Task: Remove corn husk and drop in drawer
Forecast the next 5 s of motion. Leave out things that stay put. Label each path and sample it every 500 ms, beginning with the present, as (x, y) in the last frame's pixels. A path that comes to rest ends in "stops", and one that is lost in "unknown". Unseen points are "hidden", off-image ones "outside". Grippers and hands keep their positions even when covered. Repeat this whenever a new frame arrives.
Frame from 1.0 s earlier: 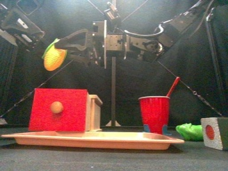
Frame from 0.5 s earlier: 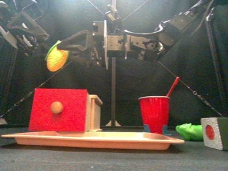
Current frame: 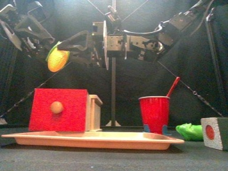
yellow toy corn cob: (58, 59) (58, 59) (58, 58) (59, 59) (61, 59) (61, 57) (61, 57) (62, 56) (62, 56) (63, 55) (66, 56)
robot's left gripper: (53, 48) (55, 46) (57, 45) (57, 46) (53, 46) (51, 44) (54, 50) (55, 50) (56, 47) (55, 49) (55, 49)
robot's right gripper: (73, 50) (73, 49) (73, 50) (73, 50) (73, 50) (73, 49) (73, 49) (74, 46) (74, 45) (76, 43) (78, 44)

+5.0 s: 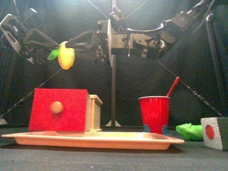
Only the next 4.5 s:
yellow toy corn cob: (66, 56) (64, 56) (63, 54) (64, 51) (64, 51) (66, 55) (72, 57) (77, 58) (84, 50) (87, 46)
green corn husk: (59, 52) (60, 53) (61, 52) (61, 49) (60, 49) (60, 52) (60, 54) (60, 57) (64, 67) (66, 73)
robot's left gripper: (55, 49) (54, 50) (54, 46) (54, 45) (54, 45) (55, 47) (55, 48) (54, 49) (57, 61) (64, 71)
robot's right gripper: (78, 44) (79, 44) (77, 39) (73, 44) (73, 45) (76, 50) (79, 52) (86, 48) (95, 42) (99, 43)

